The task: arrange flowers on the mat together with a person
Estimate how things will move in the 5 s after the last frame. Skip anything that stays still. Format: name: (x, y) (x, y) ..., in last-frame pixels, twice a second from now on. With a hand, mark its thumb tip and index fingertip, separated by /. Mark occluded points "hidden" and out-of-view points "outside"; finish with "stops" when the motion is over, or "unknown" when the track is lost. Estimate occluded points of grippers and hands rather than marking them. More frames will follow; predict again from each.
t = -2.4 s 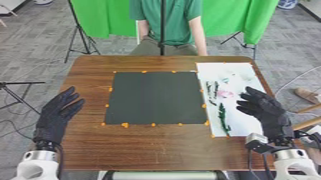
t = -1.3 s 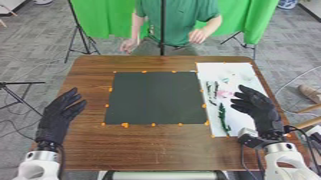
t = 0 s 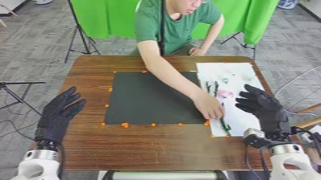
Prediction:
green leafy stem: (224, 120) (170, 114) (126, 110) (125, 113) (127, 111) stops
right robot hand: (235, 105)/(236, 99) (237, 106)/(238, 101) (239, 108)/(240, 102) (239, 108)/(239, 102) (237, 108)/(238, 102) (237, 107)/(237, 102) (237, 107)/(238, 102) (234, 103)/(234, 96) (266, 106)/(267, 96) (267, 111)/(285, 108) (265, 118)/(281, 112)
human hand on the left: (220, 112)/(222, 117) (173, 105)/(170, 108) (133, 101)/(127, 102) (128, 105)/(121, 109) (133, 106)/(122, 108) (134, 89)/(125, 93) (137, 37)/(133, 39) (131, 49)/(124, 51) outside outside outside

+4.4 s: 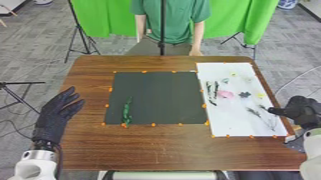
three-branched green sprig: (264, 116) (264, 116) (265, 116) (269, 116) (269, 115) (269, 115) (269, 115) (269, 115) (266, 115) (243, 113) (208, 110)
right robot hand: (268, 110)/(286, 107) (266, 117)/(282, 112) (264, 122)/(278, 115) (264, 122)/(275, 116) (266, 115)/(275, 111) (266, 115)/(274, 111) (267, 117)/(273, 112) (267, 119)/(272, 113) (262, 117)/(269, 112) (241, 114)/(246, 109) (208, 111)/(211, 105)

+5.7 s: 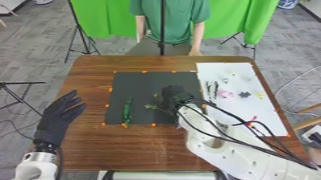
three-branched green sprig: (160, 105) (153, 108) stops
left robot hand: (83, 110)/(86, 105) (85, 110)/(88, 104) (86, 110)/(89, 104) (85, 111)/(88, 105) (85, 111)/(88, 105) (85, 110)/(88, 105) (85, 110)/(88, 105) (83, 110)/(87, 104) (80, 109)/(83, 103) (77, 108)/(80, 101) (79, 109)/(82, 103)
right robot hand: (164, 107)/(162, 100) (156, 109)/(154, 100) (154, 106)/(151, 98) (156, 108)/(153, 101) (156, 111)/(150, 104) (155, 114)/(147, 104) (153, 117)/(145, 104) (176, 102)/(172, 88) (220, 85)/(220, 78) (240, 98)/(241, 91) (242, 105)/(242, 99)
human hand on the left: outside outside outside outside outside outside outside outside outside (129, 55)/(127, 59) (188, 77)/(186, 82)

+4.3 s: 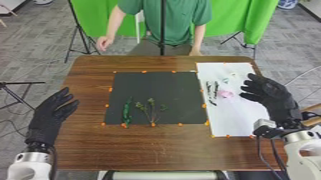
dark forked stem: (212, 93) (212, 93) (211, 92) (201, 93) (178, 111) stops
right robot hand: (240, 95)/(241, 87) (241, 102)/(242, 96) (242, 108)/(242, 102) (237, 106)/(237, 100) (232, 104)/(232, 98) (231, 102)/(231, 97) (232, 102)/(232, 97) (232, 102)/(232, 97) (235, 94)/(237, 87) (233, 91)/(236, 80) (229, 96)/(231, 85)
human hand on the left: (106, 47)/(103, 51) (164, 68)/(162, 73) (210, 84)/(208, 89) (200, 84)/(198, 89) (177, 105)/(173, 109) (177, 105)/(173, 110) (142, 43)/(140, 48) (146, 38)/(144, 42) (151, 43)/(151, 48) stops

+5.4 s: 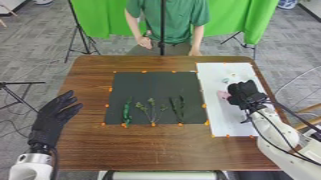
pink flower: (225, 95) (188, 94) (147, 94) (108, 102) (106, 104) (105, 106) (109, 110) (115, 113) stops
left robot hand: (79, 111)/(82, 105) (68, 114)/(72, 107) (60, 116)/(64, 109) (63, 114)/(68, 109) (65, 112)/(70, 106) (67, 110)/(71, 103) (68, 110)/(72, 104) (68, 110)/(73, 104) (69, 111)/(73, 105) (72, 112)/(76, 106) (77, 111)/(81, 105)
right robot hand: (228, 100)/(229, 91) (192, 97)/(191, 89) (154, 96)/(150, 88) (114, 102)/(107, 95) (112, 103)/(103, 96) (110, 104)/(101, 98) (113, 107)/(104, 101) (115, 104)/(105, 97) (118, 89)/(107, 79) (158, 85)/(147, 70) (218, 93)/(215, 83)

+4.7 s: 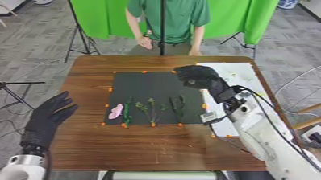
blue-grey flower: (245, 95) (245, 95) hidden hidden hidden (200, 91) (159, 92) (129, 94) stops
left robot hand: (74, 112)/(78, 106) (79, 111)/(83, 105) (82, 109)/(85, 104) stops
right robot hand: (184, 84)/(174, 69) (241, 99)/(242, 93) (235, 103)/(235, 96) (228, 106)/(228, 100) (228, 106)/(228, 100) (229, 105)/(228, 99) (228, 105)/(228, 99) (228, 104)/(228, 98) (229, 103)/(229, 98) (235, 99)/(234, 94) (241, 95)/(239, 89)
human hand on the left: (151, 44)/(151, 48) (151, 44)/(151, 49) (189, 61)/(187, 67) (226, 78)/(223, 85) (235, 89)/(235, 95) (206, 89)/(204, 93) (159, 90)/(157, 94) (128, 78)/(126, 83) (127, 26)/(122, 32) (135, 37)/(132, 42) (144, 48)/(142, 53)
human hand on the right: (189, 53)/(193, 57) (190, 53)/(194, 57) (191, 54)/(196, 56) (192, 54)/(199, 56) stops

